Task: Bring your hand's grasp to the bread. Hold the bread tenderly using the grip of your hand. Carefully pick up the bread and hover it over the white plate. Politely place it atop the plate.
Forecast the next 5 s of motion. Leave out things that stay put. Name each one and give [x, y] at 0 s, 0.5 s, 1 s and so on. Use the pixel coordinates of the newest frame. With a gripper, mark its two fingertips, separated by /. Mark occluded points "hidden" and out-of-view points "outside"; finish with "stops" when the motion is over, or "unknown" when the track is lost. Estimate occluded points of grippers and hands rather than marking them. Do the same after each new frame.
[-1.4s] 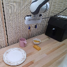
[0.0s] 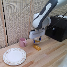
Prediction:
golden bread loaf: [37, 48] [37, 48] [37, 48] [37, 48] [37, 48] [37, 48] [37, 44] [37, 38] [31, 39] [24, 42] [16, 44]
gripper: [40, 39]/[35, 41] [42, 43]/[37, 45] [42, 45]/[37, 47] [41, 46]/[36, 48] [40, 47]/[36, 49] [40, 47]/[37, 48] [40, 45]/[37, 46] [40, 37]/[36, 38] [35, 36]/[31, 37] [27, 38]/[24, 40] [19, 43]/[14, 44]

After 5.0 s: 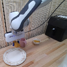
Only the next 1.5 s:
golden bread loaf: [16, 44] [16, 51] [16, 55] [16, 55]
gripper: [19, 43]/[14, 44] [16, 50]/[11, 52] [17, 55]/[13, 58] [17, 55]/[13, 58]

